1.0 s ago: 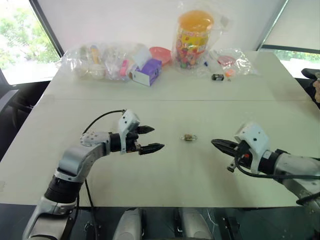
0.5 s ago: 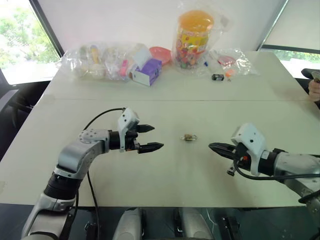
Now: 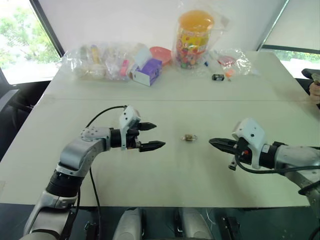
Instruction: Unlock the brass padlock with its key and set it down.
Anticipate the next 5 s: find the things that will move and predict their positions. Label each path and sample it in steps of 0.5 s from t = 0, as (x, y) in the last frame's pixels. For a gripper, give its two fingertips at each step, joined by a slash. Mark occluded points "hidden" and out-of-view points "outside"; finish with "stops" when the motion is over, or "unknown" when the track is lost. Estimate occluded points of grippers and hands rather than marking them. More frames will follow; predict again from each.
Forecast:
brass padlock: (190, 137) (190, 137) (190, 137) (190, 136) (181, 131) (179, 130) (180, 129) (181, 128) (182, 128) (183, 130) (184, 130)
small silver key: (182, 138) (182, 138) (182, 138) (183, 134) (172, 131) (170, 131) (171, 129) hidden hidden (174, 131) hidden
left gripper: (157, 126)/(166, 143) (158, 127)/(166, 144) (155, 126)/(165, 143) (154, 127)/(164, 145) (158, 124)/(167, 139) (164, 122)/(171, 134) (169, 124)/(174, 131) (174, 128)/(175, 129) (174, 128)/(176, 129) (172, 121)/(177, 127) (176, 127)/(182, 132)
right gripper: (210, 140)/(209, 142) (200, 129)/(193, 149) (189, 127)/(184, 145) (187, 133)/(186, 140) (177, 134)/(176, 127) (176, 134)/(174, 125) (177, 133)/(175, 124) (178, 133)/(176, 123) (178, 133)/(177, 123) (179, 134)/(178, 125) (181, 134)/(179, 125)

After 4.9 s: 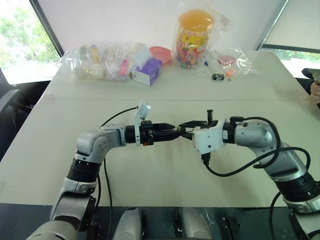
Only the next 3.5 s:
brass padlock: (184, 130) (185, 130) (183, 131) (180, 132) (181, 132) (182, 130) (189, 134) (190, 137)
left gripper: (175, 127)/(182, 133) (179, 128)/(182, 131) (177, 130)/(180, 133) (176, 132)/(178, 134) (176, 131)/(178, 133) (178, 128)/(180, 131) (185, 132)/(187, 134) (181, 133)/(191, 139)
right gripper: (181, 134)/(178, 125) (181, 134)/(179, 125) (185, 128)/(184, 129) (188, 122)/(188, 132) (187, 126)/(187, 129) (185, 132)/(185, 135) (199, 143)/(198, 145) (205, 145)/(204, 146)

